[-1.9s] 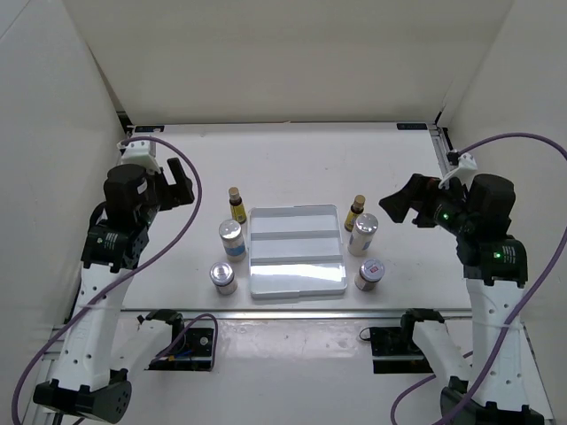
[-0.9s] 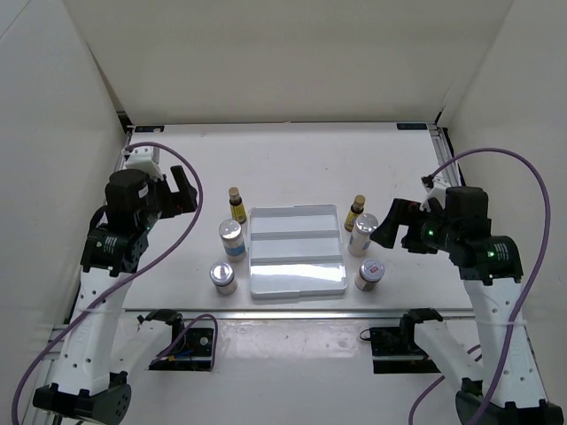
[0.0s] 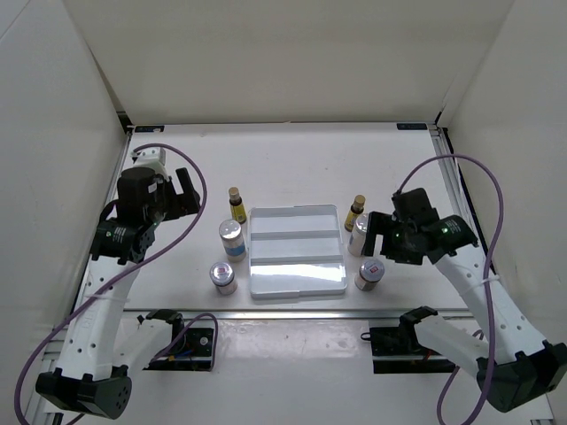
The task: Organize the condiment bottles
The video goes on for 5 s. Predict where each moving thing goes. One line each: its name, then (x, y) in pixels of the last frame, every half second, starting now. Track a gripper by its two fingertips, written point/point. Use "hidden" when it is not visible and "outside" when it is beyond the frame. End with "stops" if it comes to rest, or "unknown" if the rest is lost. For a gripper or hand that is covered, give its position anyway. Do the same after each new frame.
short silver-lidded spice jar: (369, 274) (369, 274) (369, 274) (371, 275) (357, 270) (333, 266) (329, 267) stops
robot's left gripper: (166, 201)/(197, 195) (165, 201)/(197, 195) (165, 201)/(197, 195) (165, 201)/(197, 195) (165, 201)/(197, 195) (165, 201)/(197, 195) (166, 201)/(198, 196) (174, 216)/(203, 208) (191, 233)/(217, 225) (205, 268)/(226, 256) (200, 270)/(224, 254)
robot's right gripper: (363, 253)/(395, 259) (362, 260)/(395, 269) (357, 264)/(385, 271) (360, 271)/(382, 278) (351, 263)/(374, 267) (323, 264)/(346, 264) (318, 268)/(340, 267) (309, 255)/(343, 250) (363, 255)/(393, 253) (369, 252)/(405, 254) (365, 254)/(401, 256)

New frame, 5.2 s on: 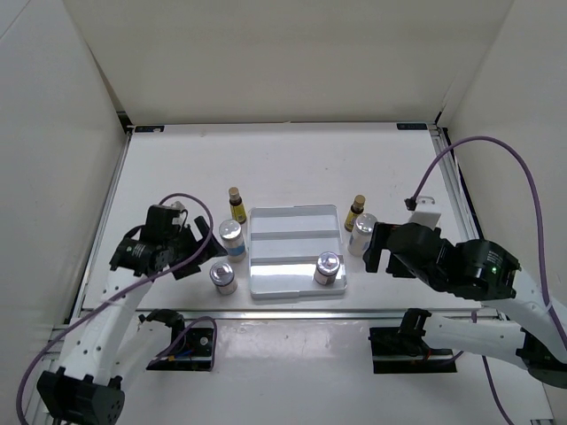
short silver-lidded spice jar: (223, 278) (223, 278) (223, 278) (222, 278) (224, 275) (239, 271) (263, 269) (267, 269) stops
robot's left gripper: (201, 268)/(226, 253) (196, 264)/(223, 251) (204, 275)/(233, 265) (208, 280)/(234, 272) (210, 276)/(232, 270) (232, 266)/(256, 264) (252, 266)/(276, 267) (256, 266)/(279, 267) (263, 242)/(295, 244) (189, 214)/(224, 214) (165, 223)/(200, 221)
robot's right gripper: (365, 255)/(401, 257) (363, 257)/(400, 262) (356, 258)/(393, 261) (359, 258)/(396, 262) (362, 259)/(398, 264) (362, 259)/(398, 265) (367, 256)/(402, 265) (373, 260)/(406, 268) (362, 256)/(397, 262) (359, 236)/(397, 238) (356, 223)/(388, 225)

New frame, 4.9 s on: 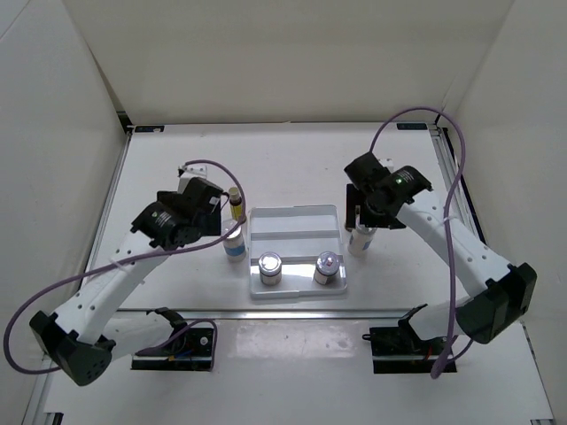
tall shaker with blue label: (362, 235) (362, 235) (361, 231) (359, 222) (334, 223) (328, 224) (326, 229) (327, 234) stops
robot's left gripper: (173, 223)/(207, 223) (163, 216)/(196, 210) (166, 214)/(199, 209) (166, 214)/(199, 209) (166, 215)/(199, 209) (166, 215)/(199, 209) (166, 215)/(199, 209) (166, 215)/(199, 209) (170, 215)/(203, 211) (192, 219)/(223, 217) (220, 230)/(249, 231)
robot's right gripper: (357, 225)/(390, 226) (351, 227)/(381, 229) (355, 230)/(376, 232) (352, 223)/(375, 223) (322, 224)/(344, 221) (316, 223)/(337, 220) (316, 235)/(337, 232) (317, 240)/(338, 236) (314, 237)/(346, 234) (355, 224)/(393, 223) (376, 247)/(413, 244)

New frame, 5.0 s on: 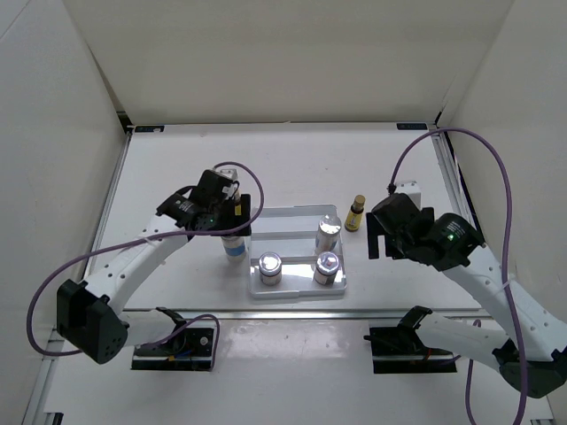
tall shaker with blue label: (233, 240) (233, 240) (255, 216) (261, 233) stops
small yellow-labeled bottle: (354, 213) (354, 213) (354, 213) (354, 213) (354, 213) (354, 213) (354, 213) (354, 213) (354, 213) (353, 212) (343, 201)
robot's left gripper: (220, 231)/(249, 231) (223, 233)/(244, 232) (242, 207)/(264, 207) (253, 222)/(275, 223) (254, 224)/(275, 225) (244, 213)/(276, 214) (171, 210)/(206, 206) (170, 206)/(203, 201) (175, 206)/(207, 202) stops
robot's right gripper: (376, 246)/(414, 244) (389, 248)/(427, 248) (389, 247)/(427, 247) (389, 247)/(427, 247) (388, 247)/(426, 247) (386, 246)/(424, 246) (359, 217)/(385, 215) (352, 204)/(373, 205) (350, 202)/(369, 203) (355, 201)/(365, 202) (338, 191)/(348, 190)

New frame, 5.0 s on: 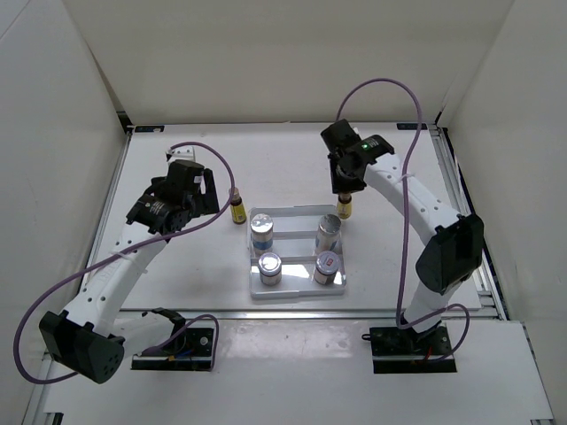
small yellow-labeled bottle: (345, 201) (325, 203) (319, 210) stops
small yellow-labeled bottle: (237, 205) (237, 205) (237, 205) (237, 205) (237, 205) (237, 205) (234, 205) (240, 200) (262, 197) (270, 197) (268, 202)
robot's left gripper: (176, 206)/(209, 202) (176, 206)/(209, 202) (176, 206)/(209, 202) (189, 205)/(220, 204) (214, 196)/(243, 195) (218, 197)/(245, 196) (226, 195)/(236, 195) (233, 182)/(244, 182) (258, 184)/(268, 186) (262, 185)/(273, 186) (259, 196)/(269, 197)
robot's right gripper: (341, 191)/(351, 190) (322, 192)/(331, 191) (315, 199)/(327, 197) (325, 185)/(359, 182) (363, 239)/(399, 237) (372, 245)/(408, 244) stops

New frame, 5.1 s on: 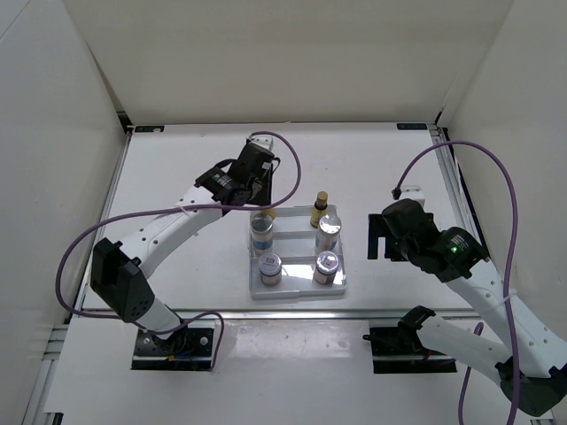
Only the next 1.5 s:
robot's left gripper: (257, 194)/(267, 196) (257, 204)/(267, 206) (247, 198)/(276, 202) (159, 183)/(197, 181)

